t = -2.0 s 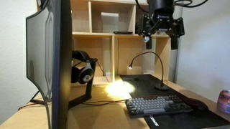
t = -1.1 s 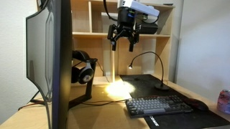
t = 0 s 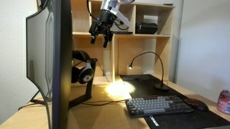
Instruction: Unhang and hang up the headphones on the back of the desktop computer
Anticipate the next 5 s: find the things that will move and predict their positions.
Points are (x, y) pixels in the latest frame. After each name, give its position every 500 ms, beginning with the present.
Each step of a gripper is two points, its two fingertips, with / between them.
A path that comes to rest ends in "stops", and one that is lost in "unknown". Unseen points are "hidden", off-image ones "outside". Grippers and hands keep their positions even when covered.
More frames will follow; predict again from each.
black and silver headphones: (82, 68) (82, 68) (82, 68) (82, 68) (82, 68) (81, 65) (81, 51) (87, 43) (103, 36) (116, 40) (123, 65)
gripper: (104, 47)/(93, 44) (101, 49)/(90, 47) (93, 58)/(83, 59) (91, 57)/(80, 58) (87, 58)/(81, 59) (87, 58)/(81, 58) (85, 36)/(78, 34) (94, 32)/(88, 29) (108, 12)/(103, 7) (125, 29)/(120, 25) (130, 50)/(125, 45)

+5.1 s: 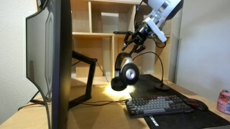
black and silver headphones: (125, 72) (81, 104) (77, 107) stops
gripper: (128, 56)/(123, 51) (121, 65)/(116, 60) (125, 63)/(116, 56) (129, 64)/(117, 56) (121, 73)/(109, 68) (111, 74)/(99, 70) (107, 78)/(96, 77) (99, 84)/(89, 86) (98, 85)/(88, 88) (96, 85)/(87, 89) (95, 83)/(84, 86)

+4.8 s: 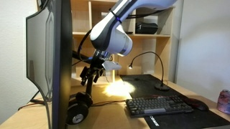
black and silver headphones: (76, 109) (76, 109) (76, 109) (77, 108) (77, 108) (85, 109) (104, 108) (118, 109) (116, 110) (114, 111) (114, 111)
gripper: (94, 81)/(83, 84) (94, 95)/(83, 99) (89, 94)/(78, 99) (86, 95)/(80, 100) (88, 95)/(83, 99) (97, 94)/(93, 98) (119, 93)/(115, 96) (133, 98)/(129, 101) (131, 97)/(124, 101) (131, 94)/(120, 99) (124, 80)/(111, 84)

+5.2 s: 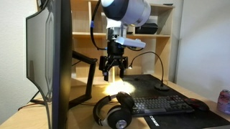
black and silver headphones: (114, 111) (114, 111) (114, 111) (114, 111) (114, 111) (114, 111) (114, 111) (115, 111) (114, 109) (111, 101) (109, 87)
gripper: (120, 77)/(107, 79) (116, 85)/(100, 85) (116, 91)/(99, 90) (110, 98)/(93, 95) (109, 100)/(93, 98) (107, 105)/(91, 102) (106, 108)/(91, 106) (101, 108)/(94, 108) (97, 107)/(94, 107) (96, 92)/(94, 91) (98, 71)/(96, 70)

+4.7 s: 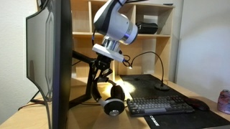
black and silver headphones: (109, 96) (109, 78) (115, 65) (113, 61) (109, 51) (102, 39) (97, 31) (93, 30) (88, 33) (84, 37) (83, 40)
gripper: (96, 82)/(94, 81) (100, 61)/(98, 60) (107, 47)/(106, 45) (106, 44)/(105, 42) (103, 27)/(102, 24) (100, 22)/(100, 19) (96, 8)/(96, 4) (94, 14)/(94, 10) (89, 17)/(89, 14) (85, 21)/(86, 19) (82, 25)/(83, 22)

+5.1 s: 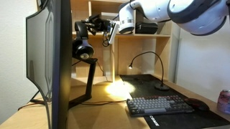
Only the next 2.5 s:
black and silver headphones: (82, 41) (79, 49) (80, 55) (81, 60) (83, 66) (84, 68)
gripper: (82, 26)/(82, 23) (77, 34)/(77, 31) (78, 40)/(78, 37) (82, 48)/(82, 46) (83, 52)/(82, 50) (96, 52)/(89, 45)

